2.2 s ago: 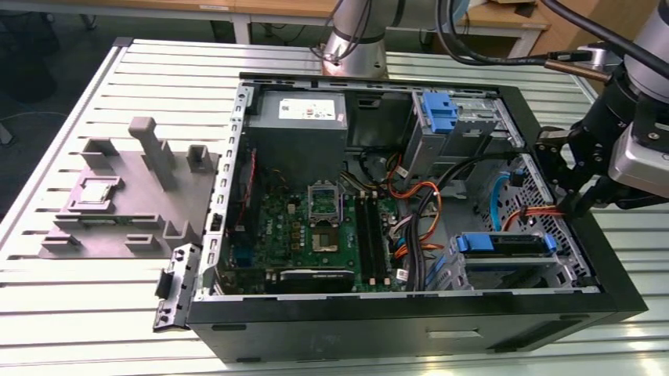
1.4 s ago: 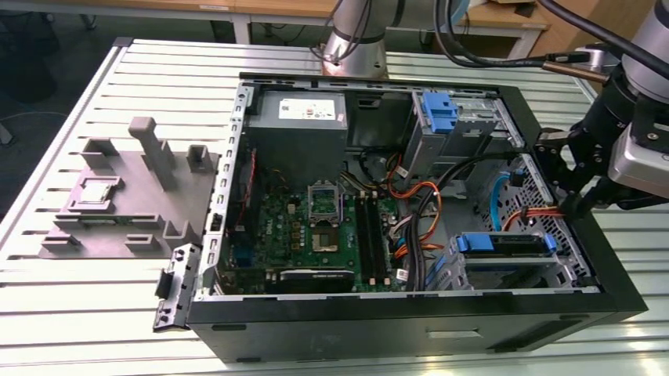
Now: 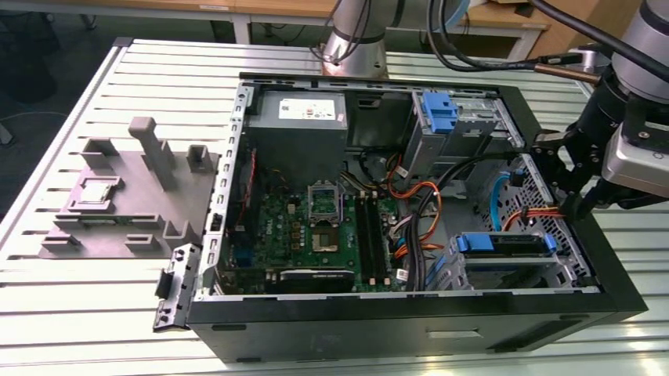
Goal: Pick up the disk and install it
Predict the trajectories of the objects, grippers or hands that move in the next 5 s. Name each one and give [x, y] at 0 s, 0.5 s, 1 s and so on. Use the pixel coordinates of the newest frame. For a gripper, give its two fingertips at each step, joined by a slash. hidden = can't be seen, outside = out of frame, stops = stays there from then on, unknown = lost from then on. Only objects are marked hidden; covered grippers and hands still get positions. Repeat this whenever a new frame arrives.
gripper: [567, 208]/[583, 212] [568, 209]/[583, 213] [567, 209]/[582, 214] [567, 211]/[582, 215] [568, 210]/[582, 214] [577, 206]/[585, 208] [575, 206]/[583, 208] [567, 206]/[574, 208] [565, 210]/[572, 212] [565, 214]/[572, 216] [556, 215]/[563, 218]

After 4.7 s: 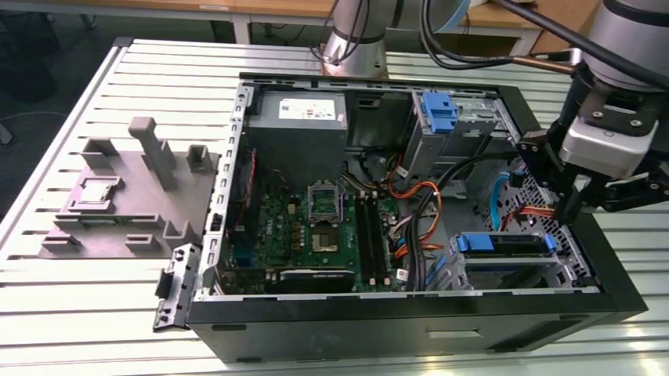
gripper: [562, 214]/[569, 217] [555, 215]/[562, 218] [555, 218]/[562, 221] [554, 221]/[561, 225] [553, 224]/[560, 228] [553, 227]/[559, 231] [550, 224]/[555, 228] [548, 223]/[553, 227] [547, 225]/[552, 230] [545, 228]/[550, 233] [543, 229]/[547, 234]

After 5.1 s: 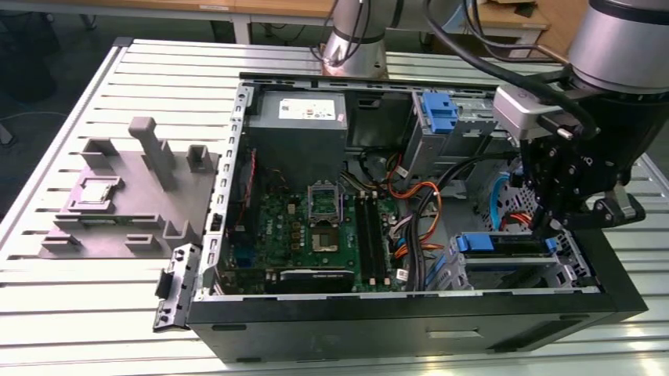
gripper: [542, 228]/[547, 233] [540, 226]/[544, 231] [538, 225]/[541, 230] [537, 224]/[541, 229] [535, 221]/[538, 226] [533, 223]/[536, 228] [532, 225]/[534, 230] stops

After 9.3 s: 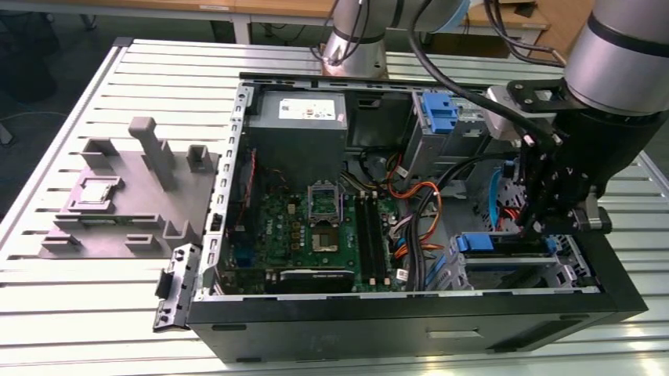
gripper: [528, 224]/[532, 235] [530, 221]/[535, 232] [531, 223]/[534, 230] [532, 226]/[532, 226] [532, 226]/[532, 226] [532, 226]/[532, 226] [531, 226]/[531, 226] [523, 226]/[523, 226] [520, 225]/[520, 225] [515, 224]/[515, 224] [513, 220]/[513, 220]

